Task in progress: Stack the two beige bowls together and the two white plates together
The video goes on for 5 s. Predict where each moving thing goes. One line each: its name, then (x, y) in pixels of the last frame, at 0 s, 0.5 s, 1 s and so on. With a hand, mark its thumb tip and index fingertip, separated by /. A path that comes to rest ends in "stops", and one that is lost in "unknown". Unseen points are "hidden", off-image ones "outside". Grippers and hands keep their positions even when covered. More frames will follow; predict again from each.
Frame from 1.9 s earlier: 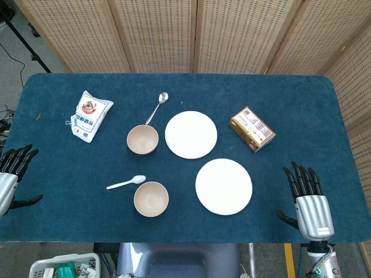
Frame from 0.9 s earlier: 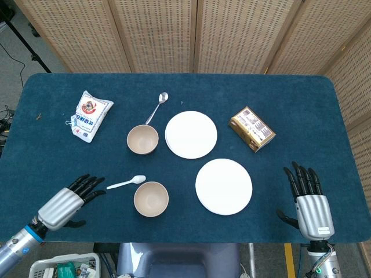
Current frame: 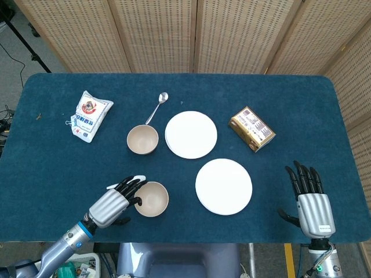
beige bowl: (151, 199) (151, 199) (155, 196) (155, 167) (150, 135) (143, 133) (140, 136) (142, 138) stops
left robot hand: (130, 219)/(140, 204) (140, 213)/(144, 208) (143, 208)/(144, 206) (143, 181)/(144, 178) (141, 150)/(142, 147) (134, 147)/(134, 144) (131, 150)/(132, 147) (130, 151)/(135, 137) (120, 153)/(128, 121) (103, 160)/(110, 126) (118, 170)/(128, 138)

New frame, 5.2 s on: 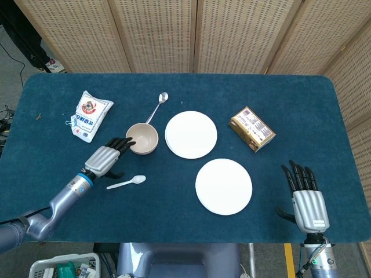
left robot hand: (124, 174)/(136, 142) (127, 173)/(137, 142) (123, 169)/(132, 137) (96, 161)/(101, 126) (53, 164)/(51, 125) (49, 164)/(47, 124) (46, 161)/(43, 121) stops
right robot hand: (276, 209)/(282, 166) (276, 208)/(283, 165) (276, 207)/(283, 165) (267, 206)/(270, 165) (232, 197)/(221, 158) (202, 170)/(189, 134) (193, 160)/(180, 130) (190, 154)/(180, 131) (190, 149)/(184, 131) (190, 145)/(187, 133) (192, 143)/(190, 134)

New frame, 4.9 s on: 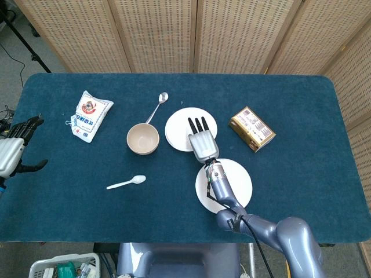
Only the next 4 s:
white plate: (191, 129) (191, 127) (211, 135) (227, 157) (230, 173) (226, 183) (223, 188) stops
left robot hand: (48, 160)/(44, 120) (48, 160)/(45, 121) (51, 164)/(48, 124) (53, 164)/(52, 125) (55, 165)/(54, 126) (56, 166)/(55, 127) (56, 166)/(56, 127) (56, 166)/(56, 127) (46, 171)/(45, 132)
right robot hand: (191, 144)/(190, 135) (194, 140)/(191, 130) (221, 147)/(217, 137) (238, 169)/(235, 159) (242, 187)/(240, 178) (235, 202)/(231, 193) (232, 212)/(216, 189) (241, 224)/(219, 193) (257, 213)/(242, 178)

